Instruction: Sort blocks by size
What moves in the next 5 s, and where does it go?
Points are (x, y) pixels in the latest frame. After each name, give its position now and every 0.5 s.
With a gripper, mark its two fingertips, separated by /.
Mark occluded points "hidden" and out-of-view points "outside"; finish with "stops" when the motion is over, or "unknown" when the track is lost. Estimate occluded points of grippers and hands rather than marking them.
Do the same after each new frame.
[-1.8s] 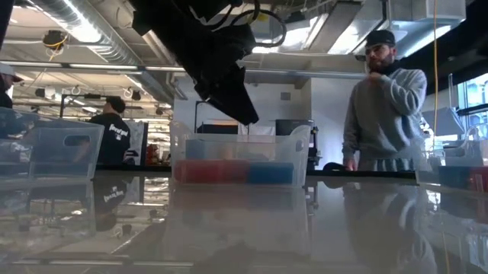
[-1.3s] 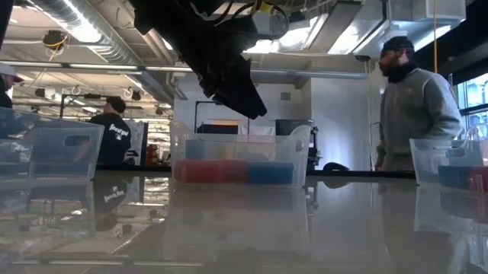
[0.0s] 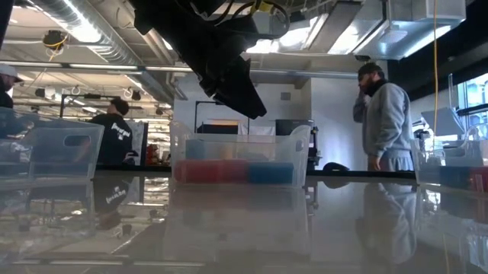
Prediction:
green block: hidden hidden hidden hidden hidden hidden (368, 106) (295, 103) (260, 114) (283, 147) (287, 153)
robot's left gripper: (258, 116)/(264, 114) (258, 116)/(264, 114) (258, 116)/(264, 114) (258, 116)/(264, 114) (258, 114)/(265, 112) (233, 71)/(237, 62) (180, 66)/(179, 54) (170, 69)/(169, 52) (164, 63)/(163, 42) stops
robot's right gripper: outside outside outside outside outside outside (355, 103)/(342, 100) (265, 82)/(263, 80) (250, 108)/(250, 104) (259, 83)/(250, 88) outside/(422, 72)

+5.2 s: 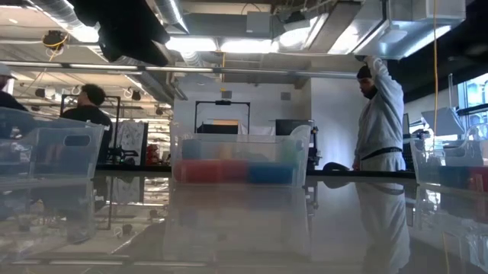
green block: hidden hidden hidden hidden hidden hidden hidden (289, 64) (262, 91) (228, 126) (216, 155)
robot's left gripper: (168, 62)/(167, 42) (170, 62)/(171, 43) (170, 63)/(171, 46) (170, 63)/(170, 46) (170, 63)/(170, 46) (170, 63)/(170, 46) (171, 63)/(173, 47) (172, 63)/(172, 48) (177, 68)/(179, 57) (179, 70)/(182, 59) (148, 50)/(151, 31)
robot's right gripper: outside outside outside outside outside outside outside (347, 77)/(328, 77) (248, 75)/(243, 69) (227, 126)/(223, 118) (229, 128)/(222, 115)

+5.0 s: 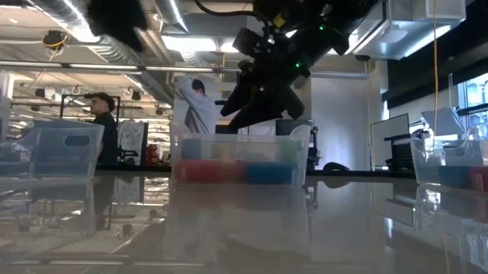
robot's left gripper: (148, 50)/(151, 31) outside outside outside outside outside outside outside outside outside outside

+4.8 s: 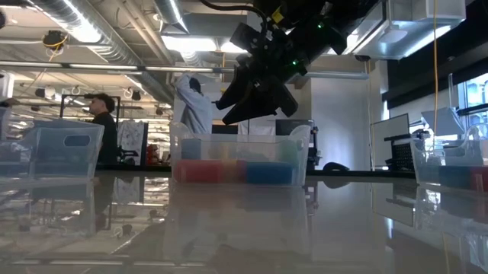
robot's left gripper: outside outside outside outside outside outside outside outside outside outside outside/(1, 92)

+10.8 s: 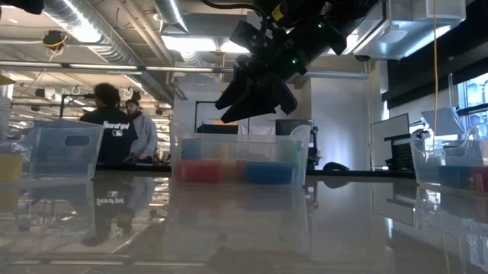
yellow block: (8, 167) (20, 167) stops
robot's left gripper: outside outside (10, 82)/outside outside outside outside outside outside outside outside (20, 94)/(18, 94)
robot's right gripper: (222, 121)/(217, 108) (222, 121)/(217, 108) (222, 121)/(217, 109) (223, 122)/(218, 109) (223, 122)/(218, 109) (223, 122)/(218, 109) (223, 133)/(217, 119) (223, 135)/(217, 122) (223, 135)/(217, 122) (222, 134)/(216, 121) (224, 129)/(217, 117)

